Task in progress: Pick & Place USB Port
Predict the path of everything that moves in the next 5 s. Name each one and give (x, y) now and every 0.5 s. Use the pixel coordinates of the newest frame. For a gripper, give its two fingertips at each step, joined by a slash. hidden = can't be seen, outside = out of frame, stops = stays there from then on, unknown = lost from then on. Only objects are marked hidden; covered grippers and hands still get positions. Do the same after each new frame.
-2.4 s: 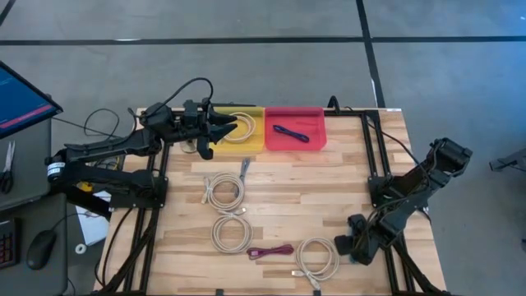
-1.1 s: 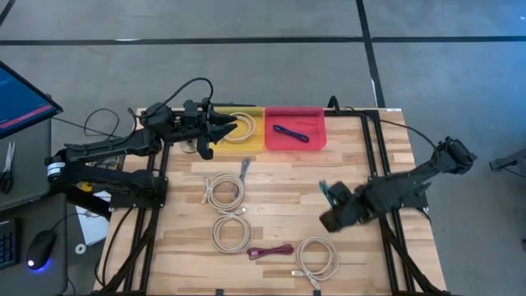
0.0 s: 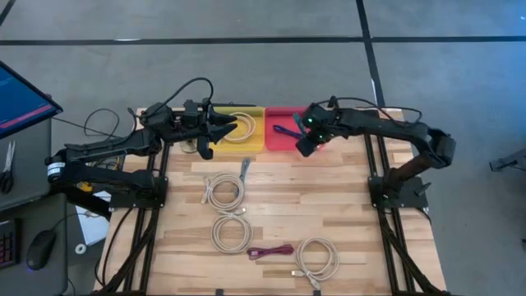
robot's left gripper: (237, 119)/(237, 125) (237, 119)/(237, 125) (237, 119)/(237, 125) (237, 119)/(237, 125) (237, 120)/(238, 126) (238, 120)/(238, 126) (238, 121)/(238, 127) (228, 123)/(228, 130) (223, 124)/(222, 130) stops
robot's right gripper: (305, 140)/(305, 140) (299, 129)/(299, 129) (296, 134)/(297, 133) (299, 134)/(302, 129) (293, 157)/(294, 153) (311, 194)/(310, 189) (310, 219)/(310, 213) (302, 231)/(302, 228) (309, 239)/(309, 237) (306, 237)/(306, 235) (318, 245)/(319, 239)

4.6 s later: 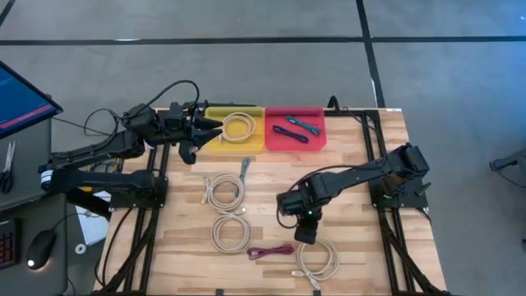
coiled beige USB cable: (316, 261) (316, 261) (316, 261) (316, 256) (319, 256) (308, 225) (297, 194) (288, 174) (279, 157) (270, 139) (266, 136)
robot's left gripper: (223, 124)/(222, 130) (223, 124)/(222, 130) (223, 124)/(222, 130) (223, 124)/(222, 130) (223, 124)/(222, 131) (223, 124)/(222, 131) (223, 124)/(222, 131) (224, 124)/(223, 130) (248, 135)/(248, 141) (250, 135)/(249, 143) (251, 136)/(249, 146)
robot's right gripper: (308, 232)/(309, 230) (320, 249)/(321, 242) (321, 254)/(324, 244) (323, 247)/(326, 239) (326, 242)/(326, 241) (317, 225)/(317, 224) (309, 186)/(309, 186) (295, 148)/(295, 148) (291, 126)/(291, 126) (280, 122)/(280, 122) (270, 122)/(270, 122)

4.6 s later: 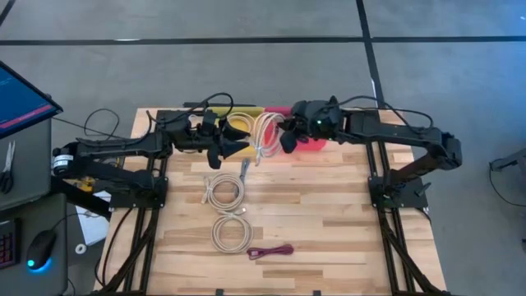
coiled beige USB cable: (268, 136) (265, 136) (266, 142) (267, 151) (266, 148) (263, 145) (258, 146) (257, 143) (256, 133) (236, 113) (233, 113)
robot's left gripper: (251, 136)/(249, 144) (251, 136)/(249, 145) (251, 137)/(249, 147) (251, 136)/(249, 146) (251, 136)/(249, 146) (251, 136)/(249, 146) (251, 137)/(249, 145) (250, 140)/(250, 142) (242, 133)/(242, 134) (233, 110)/(233, 111) (239, 112)/(240, 112)
robot's right gripper: (277, 123)/(277, 123) (269, 120)/(269, 120) (272, 130)/(272, 130) (277, 135)/(277, 135) (275, 134)/(275, 134) (274, 128)/(275, 128) (265, 130)/(265, 130) (266, 128)/(266, 128) (275, 131)/(278, 126) (307, 135)/(308, 129) (313, 138)/(315, 132)

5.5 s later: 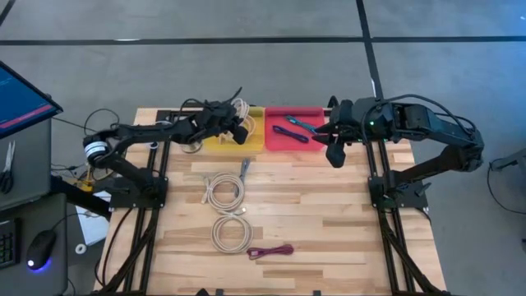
coiled beige USB cable: (235, 118) (237, 120) (242, 128) stops
robot's left gripper: (242, 118)/(243, 119) (246, 116)/(248, 118) (248, 115)/(253, 120) (252, 118)/(253, 125) (223, 126)/(224, 133) (223, 147)/(222, 154) (223, 148)/(222, 155) stops
robot's right gripper: (313, 138)/(314, 131) (312, 137)/(314, 131) (312, 138)/(314, 132) (314, 140)/(316, 134) (314, 142)/(316, 136) (315, 155)/(315, 148) (314, 155)/(314, 150) (305, 162)/(305, 158) (301, 197)/(302, 187) (292, 235)/(291, 220) (281, 250)/(280, 236)

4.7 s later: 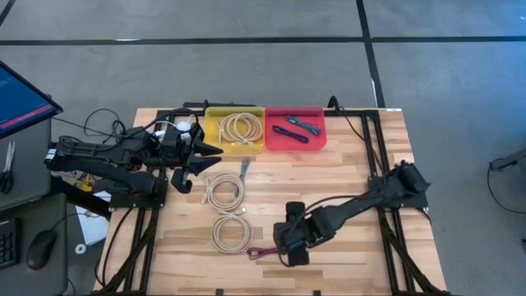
maroon bundled cable: (270, 252) (270, 252) (270, 252) (270, 252) (271, 251) (272, 249) (276, 233) (285, 184) (289, 141) (290, 116) (289, 120)
robot's right gripper: (287, 244)/(286, 230) (278, 251)/(279, 237) (281, 257)/(281, 244) (281, 257)/(282, 244) (282, 258)/(283, 251) (283, 254)/(283, 253) (288, 239)/(288, 239) (300, 188)/(300, 188) (305, 148)/(305, 148) (303, 121)/(303, 121) (296, 123)/(296, 123)

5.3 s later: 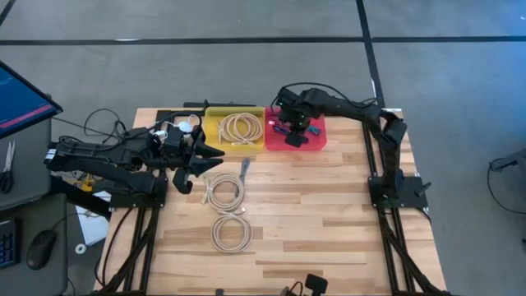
robot's left gripper: (224, 154)/(223, 160) (224, 154)/(223, 160) (224, 154)/(223, 160) (224, 153)/(223, 160) (224, 153)/(223, 160) (225, 154)/(223, 160) (228, 151)/(228, 157) (233, 152)/(234, 157) (234, 151)/(234, 157) (234, 147)/(235, 153) (233, 136)/(234, 141)
robot's right gripper: (293, 131)/(293, 131) (295, 132)/(295, 132) (295, 134)/(297, 130) (294, 137)/(295, 132) (294, 133)/(296, 127) (313, 149)/(315, 143) (318, 165)/(319, 159) (327, 175)/(327, 169) (333, 174)/(333, 168) (335, 164)/(336, 159) (331, 159)/(332, 153)

